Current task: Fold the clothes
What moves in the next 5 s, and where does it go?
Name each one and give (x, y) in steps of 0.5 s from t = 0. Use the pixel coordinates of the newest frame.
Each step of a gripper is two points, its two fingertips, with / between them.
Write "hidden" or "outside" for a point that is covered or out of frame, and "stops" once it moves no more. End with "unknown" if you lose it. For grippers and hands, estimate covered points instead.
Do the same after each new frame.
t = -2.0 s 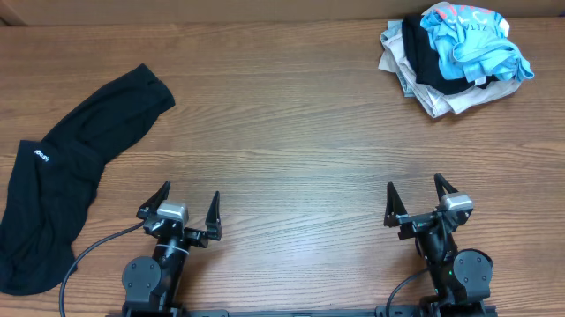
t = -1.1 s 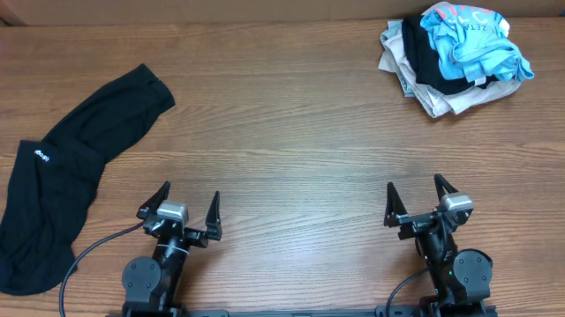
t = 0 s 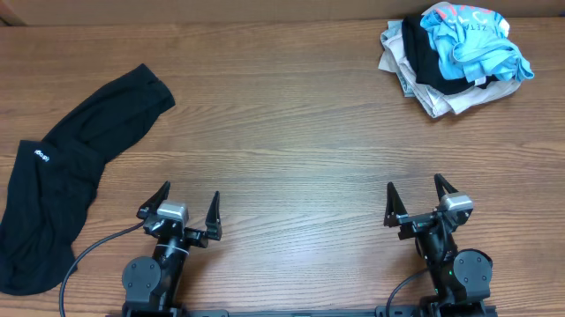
robot's left gripper: (169, 183)/(215, 191) (169, 183)/(215, 191) (169, 183)/(215, 191) (169, 183)/(215, 192) (177, 185)/(220, 193) (166, 169)/(212, 176) (154, 129)/(207, 134) (122, 104)/(157, 100) (46, 143)/(66, 130) (54, 154)/(76, 136) (83, 143)/(83, 143)
robot's right gripper: (390, 184)/(435, 176) (390, 184)/(435, 176) (390, 184)/(435, 176) (390, 184)/(435, 176) (390, 183)/(435, 172) (379, 189)/(424, 164) (378, 135)/(422, 118) (355, 101)/(392, 97) stops

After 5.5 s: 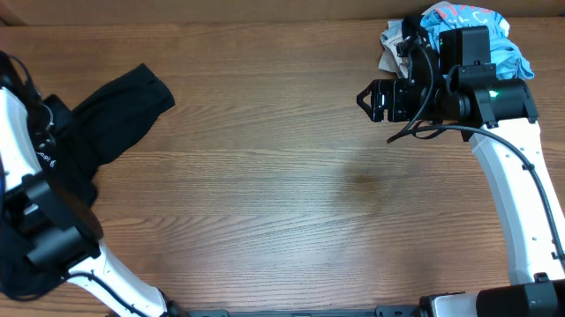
black t-shirt: (72, 165) (106, 144) (196, 139) (221, 156) (210, 157) (208, 157) (206, 151) (203, 155) (199, 165) (194, 172) (210, 150)
robot's left gripper: (69, 135)/(69, 135) (98, 93)/(98, 93) (161, 68)/(161, 68) (150, 32)/(150, 32) (156, 29)/(156, 29) (156, 29)/(156, 29) (147, 15)/(147, 15) (140, 62)/(140, 62) (121, 94)/(121, 94) (110, 89)/(110, 89) (106, 67)/(106, 67)
robot's right gripper: (359, 102)/(393, 99) (358, 103)/(390, 101) (356, 107)/(387, 107) (326, 138)/(355, 132) (262, 161)/(285, 145) (246, 171)/(249, 169) (272, 171)/(272, 171) (265, 152)/(281, 145) (270, 140)/(290, 138) (259, 165)/(280, 165) (279, 167)/(280, 167)

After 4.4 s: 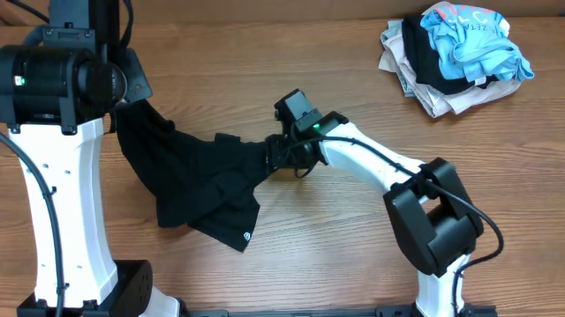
black t-shirt: (195, 173) (202, 158) (249, 113) (249, 135) (250, 158) (252, 177) (257, 178) (258, 178) (258, 178) (249, 178) (234, 179)
robot's left gripper: (112, 90)/(112, 89) (106, 72)/(106, 72) (77, 42)/(77, 42) (93, 83)/(93, 83) (129, 86)/(129, 86) (135, 77)/(136, 77) (144, 72)/(144, 72) (146, 70)/(146, 70) (147, 70)/(148, 70) (152, 68)/(152, 68) (42, 37)/(42, 37)
robot's right gripper: (264, 161)/(284, 162) (269, 173)/(270, 173) (378, 92)/(378, 92) (370, 139)/(370, 139) (327, 232)/(341, 229) (312, 211)/(341, 206) (314, 242)/(336, 235) (311, 240)/(328, 232) (313, 242)/(325, 235) (318, 192)/(318, 192) (418, 77)/(419, 77)

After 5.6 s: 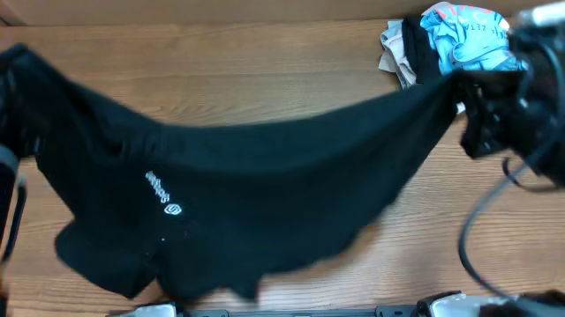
black t-shirt: (216, 180) (244, 92) (236, 32) (232, 71) (246, 99) (261, 128) (269, 141) (269, 133) (269, 127) stops
robot's left gripper: (5, 61)/(5, 60) outside outside (120, 64)/(120, 64) (142, 112)/(143, 112) (156, 182)/(156, 182) (160, 172)/(160, 172) (170, 111)/(171, 111) (189, 100)/(191, 99) (164, 107)/(204, 95) (154, 163)/(194, 146)
robot's right gripper: (455, 75)/(455, 75) outside outside (383, 69)/(383, 69) (391, 114)/(391, 114) (400, 206)/(400, 206) (390, 192)/(391, 192) (388, 149)/(388, 149) (385, 142)/(386, 142) (382, 145)/(417, 157) (376, 169)/(410, 181)

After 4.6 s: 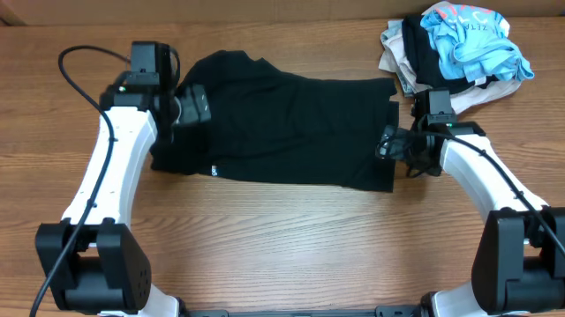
black t-shirt: (269, 127) (269, 127) (269, 127) (267, 133) (260, 152) (254, 171) (250, 183) (245, 195) stops
robot's left gripper: (159, 125)/(201, 112) (155, 172)/(192, 154) (156, 166)/(173, 156) (168, 172)/(168, 172) (141, 213)/(141, 213) (122, 219)/(122, 219) (109, 219)/(110, 219) (98, 226)/(122, 205) (103, 176)/(138, 155) (139, 116)/(178, 104) (166, 104)/(201, 99)
robot's right gripper: (379, 150)/(417, 164) (375, 169)/(408, 180) (368, 177)/(399, 184) (373, 180)/(393, 185) (390, 208)/(391, 208) (395, 224)/(396, 225) (387, 227)/(399, 232) (383, 217)/(396, 223) (367, 168)/(397, 176) (379, 88)/(411, 91) (381, 114)/(408, 116)

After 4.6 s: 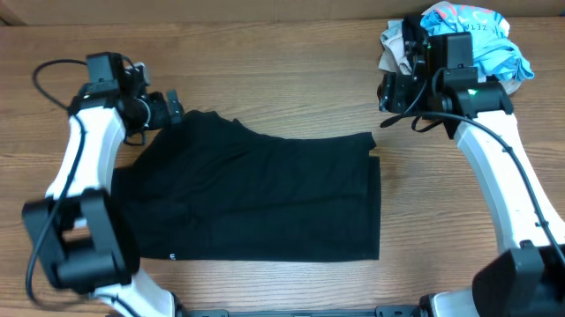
robot's left gripper: (146, 120)/(183, 108) (169, 106)/(205, 102) (186, 111)/(203, 111) (193, 116)/(193, 116) (181, 90)/(181, 90) (181, 106)/(181, 106) (181, 108)/(181, 108) (174, 106)/(174, 106) (165, 126)/(165, 126) (139, 115)/(139, 115) (156, 171)/(157, 171)
robot's right gripper: (379, 94)/(411, 96) (380, 116)/(406, 118) (379, 114)/(403, 116) (379, 113)/(402, 115) (379, 113)/(400, 116) (371, 125)/(391, 127) (355, 137)/(374, 138) (369, 139)/(369, 139) (381, 149)/(381, 149) (374, 127)/(374, 127) (380, 156)/(380, 156)

